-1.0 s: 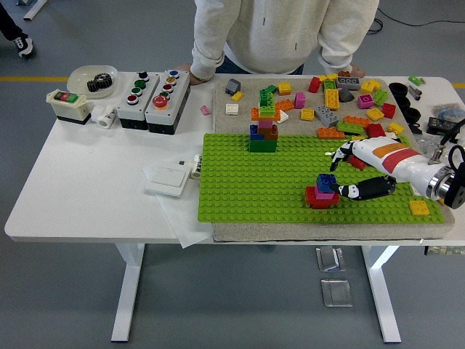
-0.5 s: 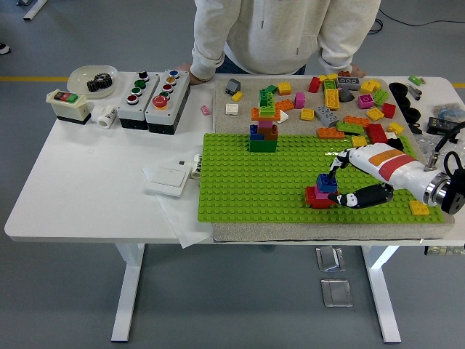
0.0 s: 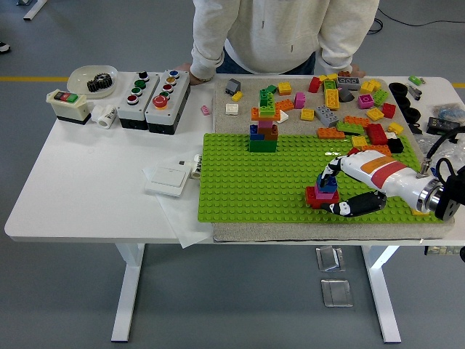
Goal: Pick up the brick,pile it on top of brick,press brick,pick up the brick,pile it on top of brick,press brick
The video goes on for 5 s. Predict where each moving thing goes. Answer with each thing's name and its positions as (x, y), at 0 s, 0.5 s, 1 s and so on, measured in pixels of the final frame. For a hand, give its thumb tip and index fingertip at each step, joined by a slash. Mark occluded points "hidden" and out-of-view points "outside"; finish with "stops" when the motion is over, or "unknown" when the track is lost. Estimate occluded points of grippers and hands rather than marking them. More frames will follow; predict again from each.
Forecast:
white and black robot hand: (320, 207)/(321, 186) (319, 210)/(320, 190) (317, 210)/(318, 191) (316, 212)/(318, 193) (314, 214)/(315, 195) (314, 216)/(315, 197) (312, 208)/(315, 187) (338, 176)/(342, 155) (374, 150)/(386, 129) (402, 154)/(416, 132) (415, 170)/(425, 148)
human hand on the left: (193, 82)/(175, 71) (193, 82)/(175, 71) (193, 81)/(174, 72) (193, 81)/(174, 72) (193, 81)/(174, 72) (192, 79)/(174, 72) (143, 29)/(131, 30) outside outside outside outside
human hand on the right: (344, 74)/(363, 75) (344, 74)/(363, 75) (344, 74)/(363, 76) (344, 74)/(363, 76) (344, 74)/(363, 76) (344, 74)/(363, 76) (262, 61)/(271, 66) (93, 70)/(89, 74) outside outside outside

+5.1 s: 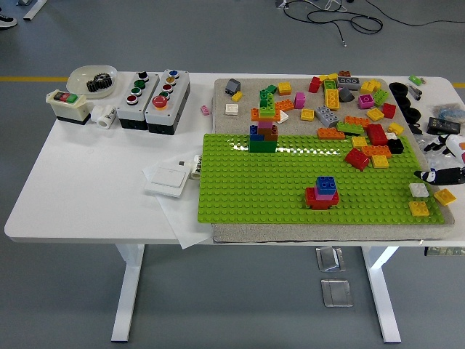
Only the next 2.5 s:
white and black robot hand: (414, 173)/(424, 151) (411, 171)/(423, 150) (419, 139)/(429, 136) (458, 116)/(427, 131) (462, 114)/(427, 131) (461, 116)/(430, 137)

